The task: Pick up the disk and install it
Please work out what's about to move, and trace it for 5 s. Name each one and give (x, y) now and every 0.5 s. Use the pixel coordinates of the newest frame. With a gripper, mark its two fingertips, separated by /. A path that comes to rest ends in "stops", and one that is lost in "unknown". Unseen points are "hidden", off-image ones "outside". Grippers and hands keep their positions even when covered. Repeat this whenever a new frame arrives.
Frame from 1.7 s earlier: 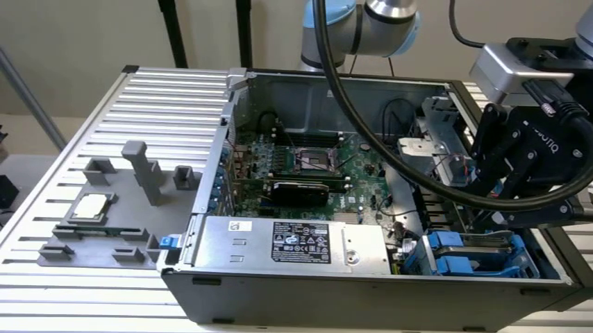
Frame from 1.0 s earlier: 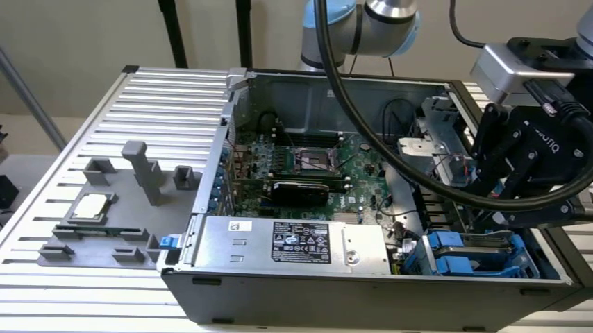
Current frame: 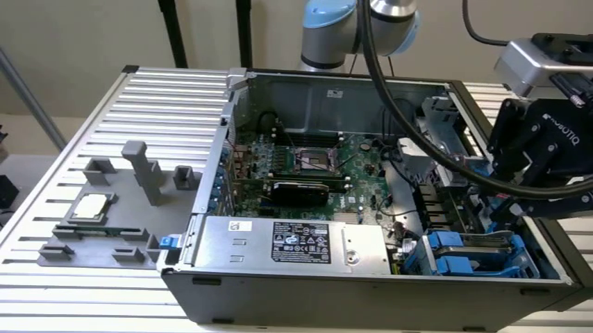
gripper: (491, 167)/(530, 230) (500, 163)/(540, 225) (520, 193)/(520, 193) (525, 195)/(525, 195) (521, 199)/(521, 199) (516, 204)/(516, 204) (506, 208)/(506, 208) (493, 196)/(508, 221) (479, 177)/(513, 235) (478, 181)/(512, 240) (484, 190)/(519, 252)

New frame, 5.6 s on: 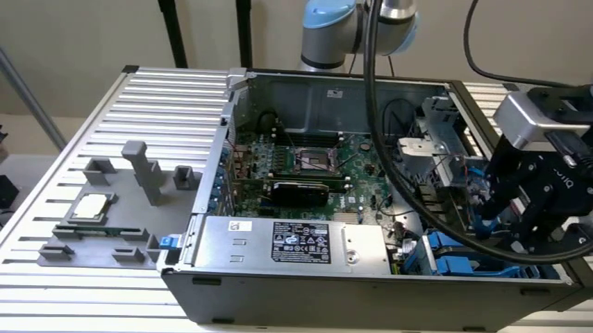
gripper: (491, 196)/(528, 262) (502, 191)/(542, 257) (512, 189)/(553, 255) (515, 189)/(558, 256) (513, 192)/(558, 258) (511, 195)/(556, 261) (508, 196)/(555, 262) (522, 232)/(522, 232) stops

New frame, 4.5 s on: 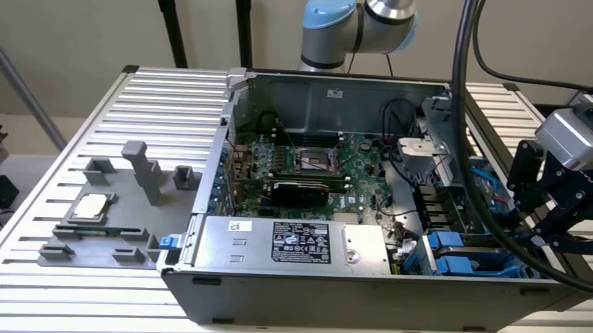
gripper: (522, 232)/(522, 232) (522, 232)/(522, 232) (522, 232)/(522, 232) (515, 216)/(536, 244) (507, 196)/(556, 261) (506, 196)/(555, 261) (521, 232)/(521, 232) (520, 231)/(520, 231) (516, 227)/(516, 227) (504, 226)/(504, 226) (493, 225)/(493, 225)

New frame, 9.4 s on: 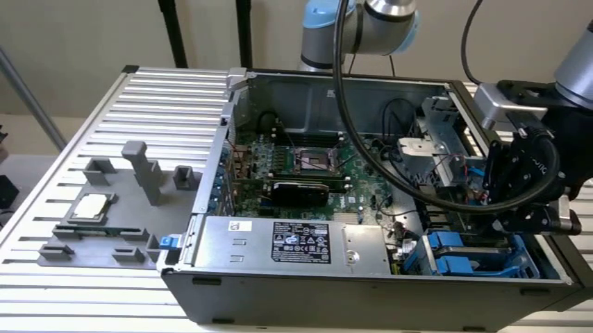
gripper: (495, 229)/(495, 229) (494, 230)/(494, 230) (494, 230)/(494, 230) (493, 229)/(493, 229) (495, 230)/(495, 230) (494, 231)/(494, 231) (493, 231)/(493, 231) (492, 231)/(492, 231) (484, 199)/(515, 252) (490, 191)/(523, 245) (499, 180)/(536, 234)

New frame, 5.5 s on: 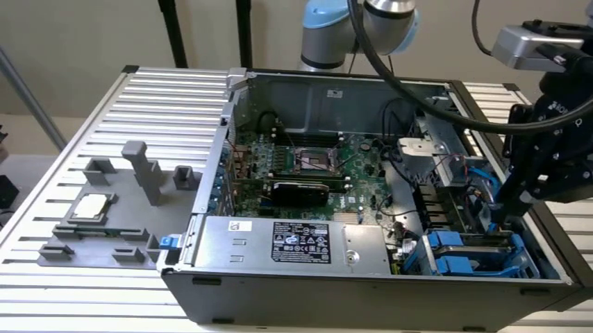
gripper: (507, 171)/(546, 225) (503, 172)/(542, 226) (496, 174)/(533, 228) (491, 176)/(527, 229) (490, 176)/(525, 228) (490, 177)/(526, 229) (492, 178)/(529, 230) (502, 212)/(502, 212) (500, 213)/(500, 213) (494, 212)/(494, 212) (489, 208)/(489, 208)

